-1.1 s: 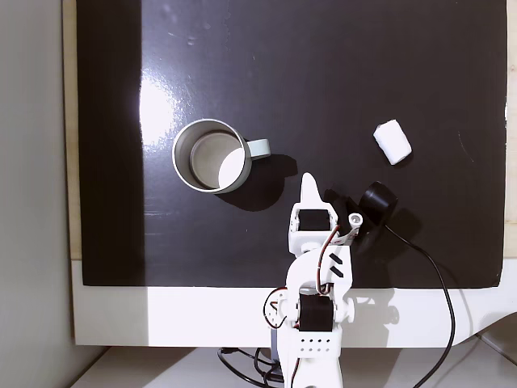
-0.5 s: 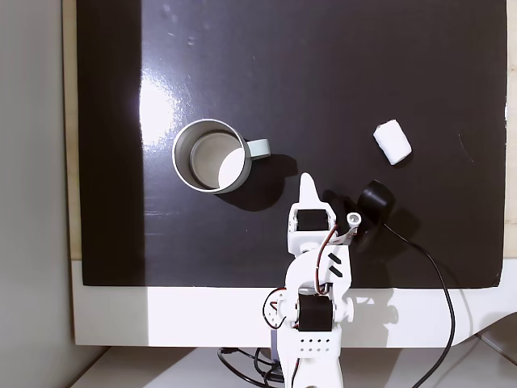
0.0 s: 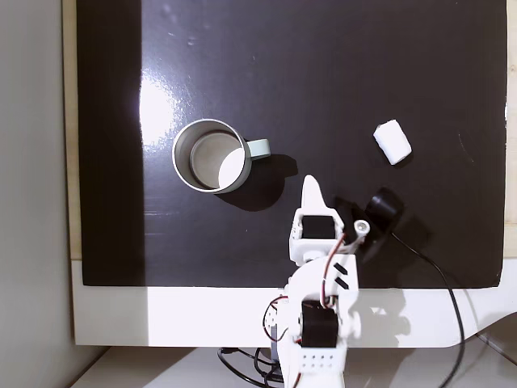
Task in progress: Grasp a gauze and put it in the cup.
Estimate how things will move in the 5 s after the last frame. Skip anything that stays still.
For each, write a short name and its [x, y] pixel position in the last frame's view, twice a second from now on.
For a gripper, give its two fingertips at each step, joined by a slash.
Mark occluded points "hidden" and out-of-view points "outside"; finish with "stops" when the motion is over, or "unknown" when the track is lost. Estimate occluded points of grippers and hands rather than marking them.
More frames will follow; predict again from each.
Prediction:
white gauze roll: [393, 142] [393, 142] [393, 142] [393, 142] [393, 142] [393, 142] [397, 138] [395, 139] [394, 131] [353, 116] [296, 105]
gripper: [314, 177]/[314, 177] [355, 163]/[355, 163] [370, 157]/[378, 152] [380, 161]/[428, 140] [377, 164]/[420, 139] [382, 163]/[419, 140] [383, 158]/[418, 137] [387, 152]/[403, 142] [394, 144]/[399, 140] [389, 130]/[396, 125] [277, 113]/[280, 104]

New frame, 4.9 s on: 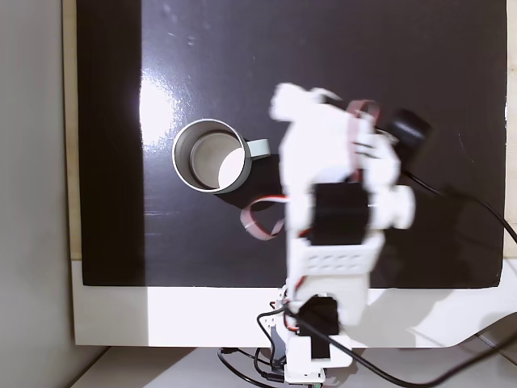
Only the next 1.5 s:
gripper: [306, 112]/[310, 104] [215, 146]/[214, 137] [223, 157]/[222, 149] [223, 162]/[214, 111]

